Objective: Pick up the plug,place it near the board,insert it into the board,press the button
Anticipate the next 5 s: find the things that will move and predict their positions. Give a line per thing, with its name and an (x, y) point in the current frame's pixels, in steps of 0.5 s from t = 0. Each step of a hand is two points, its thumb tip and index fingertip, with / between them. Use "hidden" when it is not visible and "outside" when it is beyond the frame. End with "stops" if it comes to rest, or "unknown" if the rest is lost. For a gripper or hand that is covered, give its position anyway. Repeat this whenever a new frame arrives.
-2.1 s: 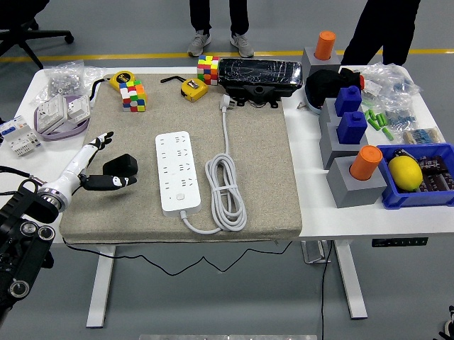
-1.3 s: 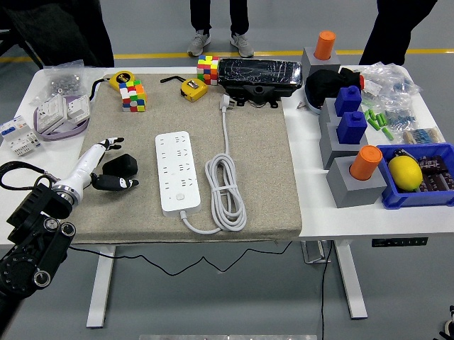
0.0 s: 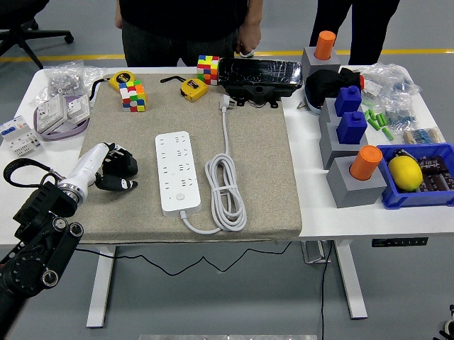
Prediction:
black power adapter plug: (121, 166) (121, 166) (121, 166) (123, 162) (128, 152) (153, 143) (168, 150) (162, 160) (156, 165) (155, 166) (158, 161)
left robot hand: (136, 184)/(131, 155) (134, 177)/(131, 154) (134, 176)/(130, 154) (137, 172)/(132, 149) (143, 162)/(138, 139) (168, 154)/(166, 129) (183, 162)/(183, 137) (177, 171)/(176, 147) (171, 176)/(169, 152) (170, 176)/(169, 153) (172, 172)/(172, 150)
human hand: (238, 52)/(244, 55) (237, 47)/(241, 49) outside outside outside outside (161, 82)/(163, 94) (162, 109)/(164, 125) (159, 114)/(163, 135) stops

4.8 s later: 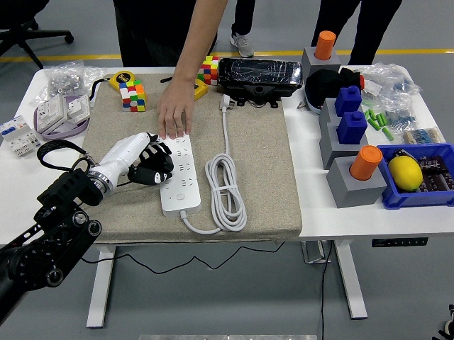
black power adapter plug: (157, 164) (158, 160) (153, 165) (153, 165) (152, 167) (151, 168) stops
left robot hand: (171, 175)/(170, 153) (171, 171)/(173, 148) (166, 175)/(169, 153) (166, 175)/(169, 154) stops

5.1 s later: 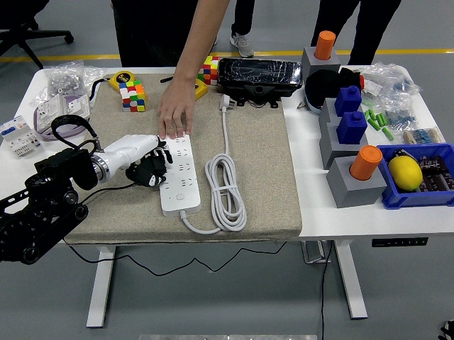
left robot hand: (165, 178)/(171, 162) (164, 181)/(171, 165) (162, 187)/(173, 158) (162, 187)/(176, 146) (161, 184)/(176, 141) (159, 180)/(175, 137) (159, 175)/(175, 132) (159, 164)/(175, 120) (172, 118)/(161, 69) (112, 67)/(87, 47) (133, 146)/(104, 137)

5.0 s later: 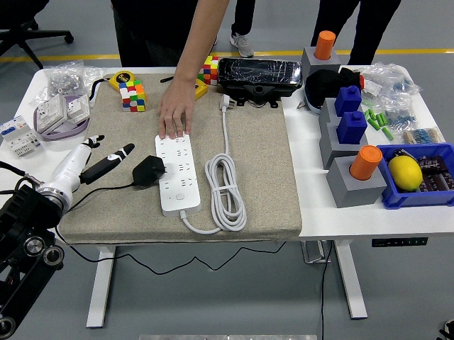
left robot hand: (133, 146)/(104, 137) (157, 175)/(130, 164) (175, 180)/(144, 166) (175, 178)/(144, 166) (179, 173)/(148, 160) (185, 174)/(155, 159) (195, 175)/(168, 157) (211, 178)/(186, 158) (220, 168)/(194, 144) (224, 149)/(201, 103) (192, 189)/(195, 150)

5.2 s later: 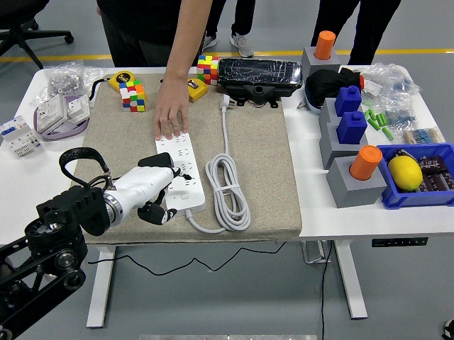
left robot hand: (175, 211)/(191, 178) (187, 220)/(204, 186) (178, 222)/(193, 190) (175, 223)/(190, 193) (175, 224)/(190, 195) (175, 225)/(190, 196) (172, 222)/(187, 195) (172, 223)/(187, 197) (174, 224)/(188, 198) (174, 216)/(188, 190) (177, 201)/(186, 169)

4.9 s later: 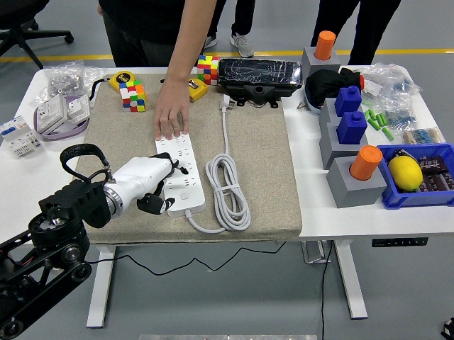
left robot hand: (173, 200)/(187, 173) (192, 203)/(183, 155) (195, 207)/(185, 159) (182, 211)/(188, 166) (170, 212)/(185, 181) (169, 219)/(185, 192) (175, 220)/(189, 195) stops

